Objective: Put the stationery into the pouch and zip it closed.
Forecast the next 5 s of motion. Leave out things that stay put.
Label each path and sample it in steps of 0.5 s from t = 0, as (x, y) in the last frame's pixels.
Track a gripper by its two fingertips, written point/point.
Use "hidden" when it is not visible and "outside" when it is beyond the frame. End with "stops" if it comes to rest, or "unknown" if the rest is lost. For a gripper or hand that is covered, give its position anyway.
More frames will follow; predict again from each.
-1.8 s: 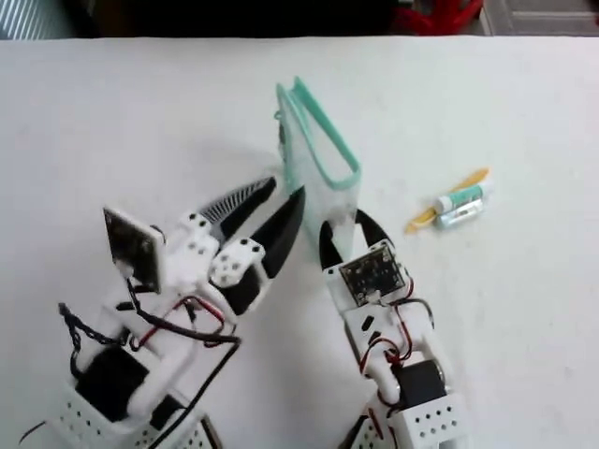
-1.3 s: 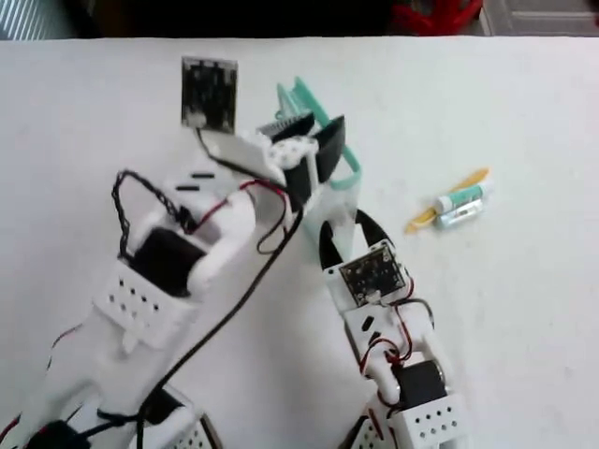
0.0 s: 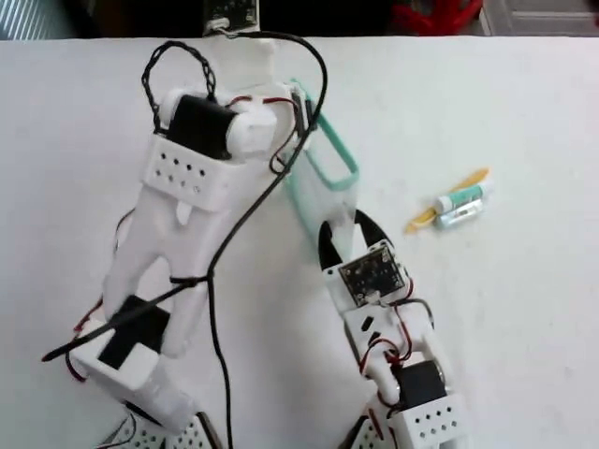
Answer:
translucent pouch with teal trim: (319, 170) (320, 167) (314, 158) (314, 168) (309, 181) (305, 194) (304, 199) (304, 204) (303, 212) (297, 211) (290, 204)
left gripper: (290, 126)/(303, 129) (299, 126)/(312, 129) (307, 135)/(317, 140) (315, 150)/(324, 160) (317, 165)/(323, 175) (318, 179)/(323, 191) (318, 184)/(322, 195) (319, 189)/(322, 200) (322, 198)/(324, 210) (314, 186)/(319, 196) (307, 161)/(318, 171)
right gripper: (326, 221)/(357, 210) (328, 226)/(364, 207) (360, 215)/(413, 198) (397, 196)/(447, 190) (386, 196)/(436, 189) (375, 195)/(424, 188) (355, 202)/(406, 190) (343, 207)/(387, 192) (343, 206)/(371, 196) (342, 205)/(361, 198) (342, 205)/(362, 198)

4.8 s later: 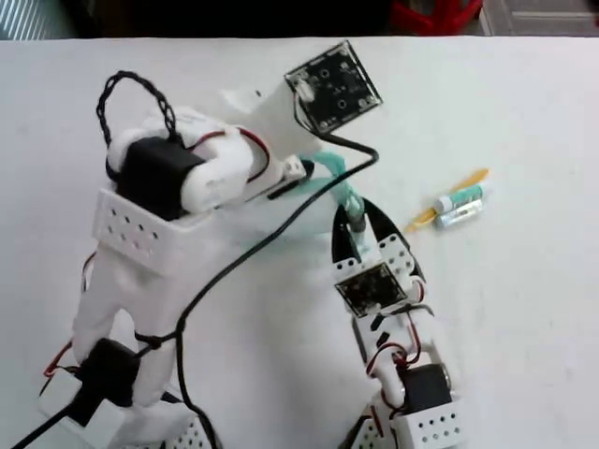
translucent pouch with teal trim: (288, 204) (292, 205) (298, 268) (299, 259) (291, 253) (282, 237) (270, 218) (261, 206) (252, 188) (254, 188) (252, 195)
left gripper: (299, 159)/(310, 168) (318, 163)/(329, 174) (329, 161)/(333, 230) (253, 174)/(280, 234) (222, 229)/(256, 274) (237, 266)/(267, 303) (229, 240)/(269, 267) (213, 217)/(261, 230) (211, 206)/(260, 209) (214, 206)/(262, 208) (211, 208)/(258, 212)
right gripper: (342, 205)/(361, 197) (343, 205)/(362, 198) (344, 206)/(363, 199) (352, 209)/(369, 204) (354, 209)/(368, 204) (339, 193)/(351, 190) (313, 189)/(330, 184) (304, 190)/(328, 183) (361, 179)/(423, 173) (421, 172)/(480, 177) (452, 173)/(487, 192)

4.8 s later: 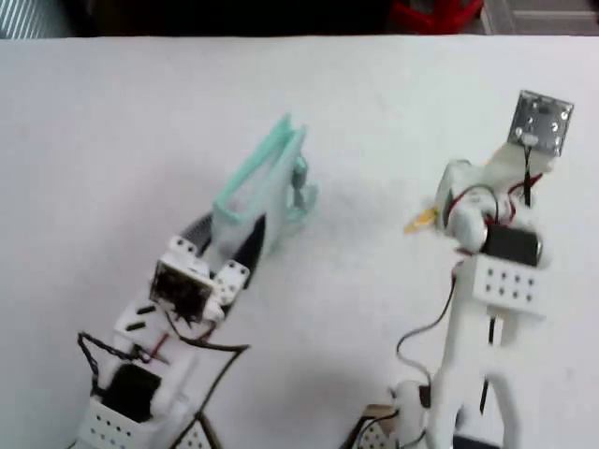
translucent pouch with teal trim: (258, 196) (249, 194) (250, 195) (250, 195) (250, 195) (250, 195) (250, 195) (250, 196) (248, 202) (246, 208) (243, 213)
green and white glue stick: hidden hidden hidden hidden (457, 186) hidden (318, 81) (244, 85) hidden hidden hidden
left gripper: (217, 210)/(264, 214) (208, 207)/(255, 211) (208, 209)/(255, 212) stops
right gripper: (459, 168)/(498, 185) (447, 178)/(478, 198) (444, 184)/(469, 206) (446, 182)/(463, 199) (446, 174)/(459, 188) (400, 139)/(419, 143) (307, 102)/(332, 93) (238, 108)/(262, 97) (237, 130)/(269, 116) (237, 153)/(276, 134) (237, 176)/(284, 152)

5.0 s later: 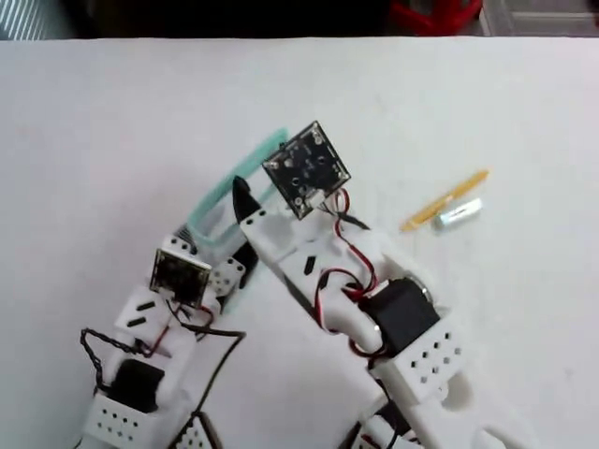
light blue and silver eraser: (460, 213) hidden hidden (460, 213) (462, 212) (468, 195) (373, 137) (269, 99) (255, 122) (241, 145) hidden
right gripper: (237, 176)/(284, 152) (385, 157)/(429, 160) (445, 166)/(483, 183) (448, 194)/(476, 216) (457, 201)/(474, 219) (462, 185)/(474, 201) (361, 133)/(383, 135) (254, 101)/(283, 89) (242, 126)/(269, 114) (230, 150)/(255, 139) (259, 161)/(289, 153)

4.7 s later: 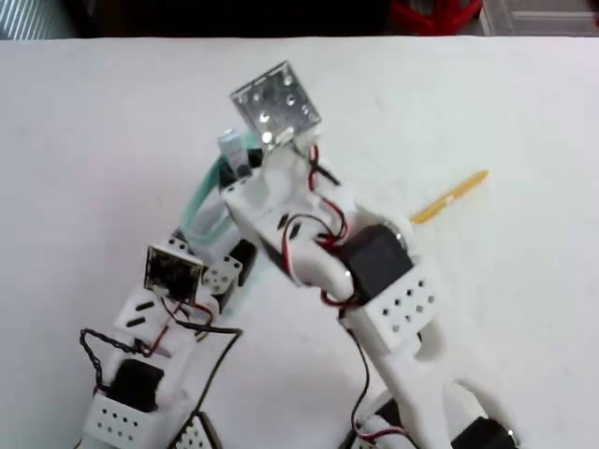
translucent pouch with teal trim: (240, 214) (241, 211) (242, 208) (243, 207) (237, 197) (232, 193) (227, 191) stops
left gripper: (202, 211)/(263, 217) (202, 211)/(266, 219) (202, 210)/(268, 221) (202, 210)/(271, 224) (202, 210)/(249, 213) (199, 208)/(243, 207) (195, 206)/(238, 205) stops
right gripper: (225, 160)/(249, 150) (281, 161)/(316, 155) (338, 163)/(383, 160) (356, 178)/(403, 174) (316, 205)/(358, 191) (296, 293)/(328, 264) (298, 351)/(318, 315) (308, 332)/(333, 300) (359, 260)/(400, 248) (397, 230)/(440, 231) (434, 226)/(472, 243)

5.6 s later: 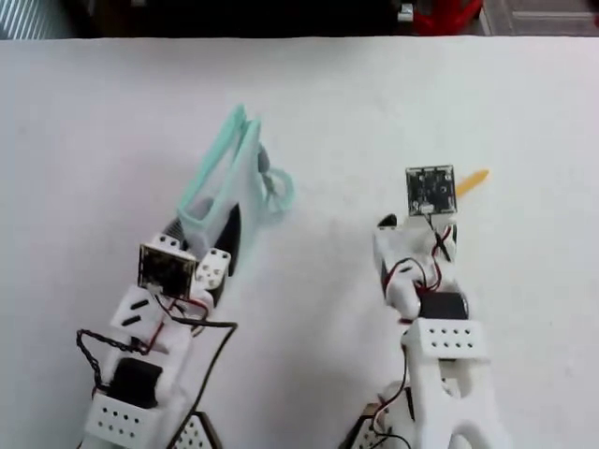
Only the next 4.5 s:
yellow pen: (446, 200) (446, 200) (446, 200) (446, 200) (446, 199) (446, 195) (445, 196) (437, 200) (417, 186) (402, 174)
right gripper: (392, 215)/(434, 214) (392, 187)/(435, 189) (431, 198)/(464, 215) (434, 179)/(464, 201) (439, 183)/(463, 203) (447, 183)/(459, 195) (446, 183)/(457, 194) (437, 184)/(450, 192) (416, 164)/(431, 169) (400, 148)/(416, 152)

